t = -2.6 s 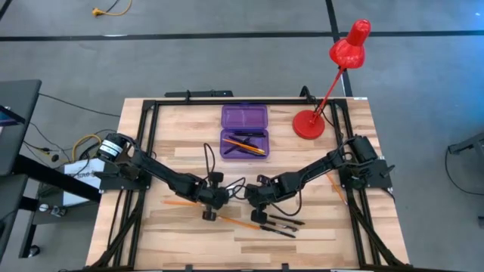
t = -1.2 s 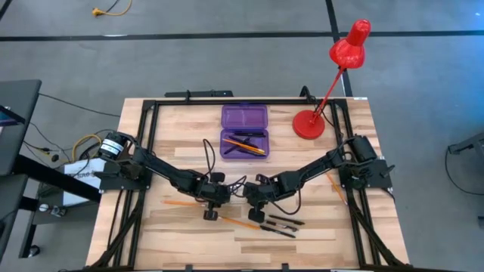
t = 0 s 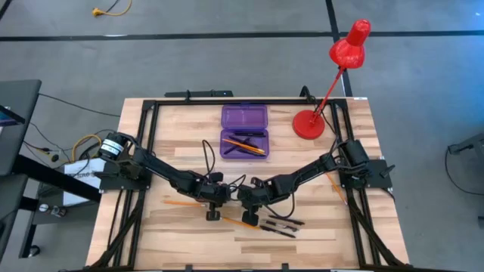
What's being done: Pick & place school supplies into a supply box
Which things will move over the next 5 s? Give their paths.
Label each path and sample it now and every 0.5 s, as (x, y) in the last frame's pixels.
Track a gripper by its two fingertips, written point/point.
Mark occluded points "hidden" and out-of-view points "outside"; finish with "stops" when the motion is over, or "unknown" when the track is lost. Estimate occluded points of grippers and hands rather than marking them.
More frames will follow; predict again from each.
robot's left gripper: (227, 200)/(226, 202) (227, 197)/(227, 199) (233, 197)/(233, 197) (228, 197)/(228, 197) (226, 192)/(226, 192) (225, 197)/(225, 197) (218, 193)/(218, 193) (215, 188)/(214, 192) (208, 186)/(208, 193) (212, 185)/(211, 191) (215, 187)/(214, 193)
robot's right gripper: (245, 207)/(246, 206) (243, 204)/(243, 204) (241, 206)/(241, 206) (241, 204)/(241, 204) (243, 195)/(243, 195) (246, 215)/(245, 211) (249, 217)/(248, 210) (246, 210)/(246, 203) (245, 204)/(245, 198) (250, 217)/(250, 211) (253, 221)/(253, 215)

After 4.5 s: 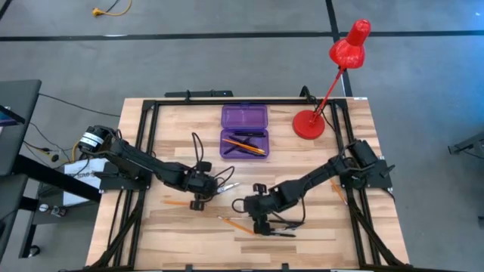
pale pencil: (247, 218) (247, 218) (247, 218) (250, 214) (250, 212) (250, 205) (251, 196) (250, 172) (247, 144) (247, 137) (247, 144)
robot's left gripper: (212, 185)/(211, 191) (215, 187)/(214, 193) (215, 187)/(215, 193) (220, 185)/(219, 191) (224, 185)/(224, 191) (224, 187)/(224, 193) (223, 183)/(224, 189) (219, 175)/(220, 181) (202, 161)/(205, 166) stops
robot's right gripper: (250, 217)/(250, 211) (253, 221)/(253, 215) (256, 218)/(256, 215) (256, 208)/(256, 208) (256, 205)/(256, 205) (257, 199)/(257, 199) (258, 191)/(258, 191) (256, 174)/(256, 174) (251, 147)/(251, 147) (251, 137)/(252, 136) (256, 145)/(258, 140)

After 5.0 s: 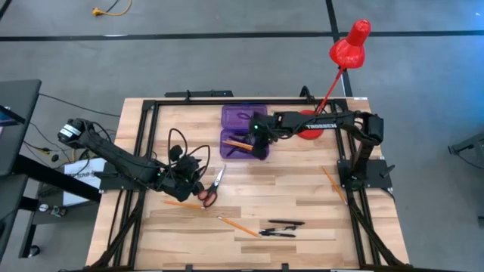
orange pencil: (334, 185) (334, 185) (334, 185) (334, 185) (334, 185) (334, 185) (327, 179) (321, 176) (317, 176) (311, 180) (293, 188)
robot's right gripper: (256, 145)/(258, 140) (284, 163)/(288, 159) (314, 180)/(319, 177) (325, 184)/(331, 180) (326, 183)/(331, 179) (326, 180)/(331, 177) (322, 176)/(327, 173) (318, 168)/(323, 164) (319, 176)/(323, 173) (306, 183)/(308, 181) (293, 190)/(293, 189)

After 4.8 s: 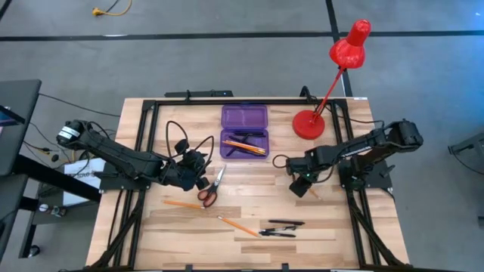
orange pencil: (305, 186) (276, 190) (257, 183) (253, 181) stops
robot's right gripper: (303, 188)/(304, 187) (274, 190)/(274, 189) (250, 183)/(250, 181) (260, 185)/(261, 180) (266, 186)/(267, 179) (275, 186)/(276, 180) (271, 186)/(272, 180) (272, 186)/(273, 180) (272, 187)/(273, 181) (275, 189)/(276, 183) (275, 186)/(275, 186)

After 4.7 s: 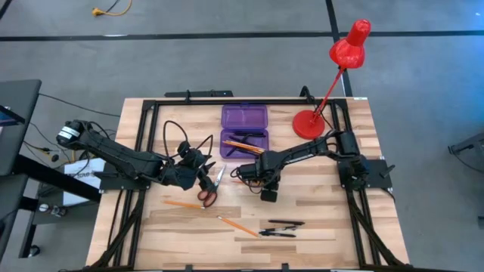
orange pencil: (252, 183) (252, 181) (252, 175) (248, 151) (246, 137) (245, 141) stops
robot's left gripper: (212, 157)/(215, 162) (212, 156)/(215, 162) (209, 155)/(212, 160) (206, 152)/(210, 157) (206, 151)/(209, 156) (206, 151)/(209, 156) (201, 171)/(203, 177) (200, 197)/(199, 203) (207, 206)/(207, 210) (204, 207)/(204, 211) (204, 204)/(204, 208)
robot's right gripper: (274, 188)/(275, 185) (275, 185)/(275, 185) (273, 181)/(273, 181) (271, 158)/(271, 158) (266, 145)/(266, 145) (265, 148)/(266, 146) (265, 149)/(267, 143) (266, 146)/(267, 140) (273, 146)/(275, 139) stops

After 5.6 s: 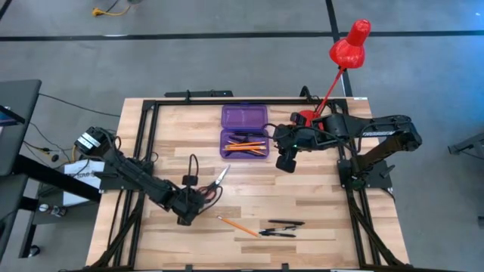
robot's left gripper: (199, 199)/(198, 203) (200, 201)/(200, 205) (202, 200)/(201, 204) (202, 199)/(201, 202) (200, 201)/(200, 204) (199, 201)/(198, 204) (199, 203)/(199, 206) (199, 203)/(199, 204) (200, 203)/(200, 203) (207, 191)/(207, 191) (213, 172)/(213, 172)

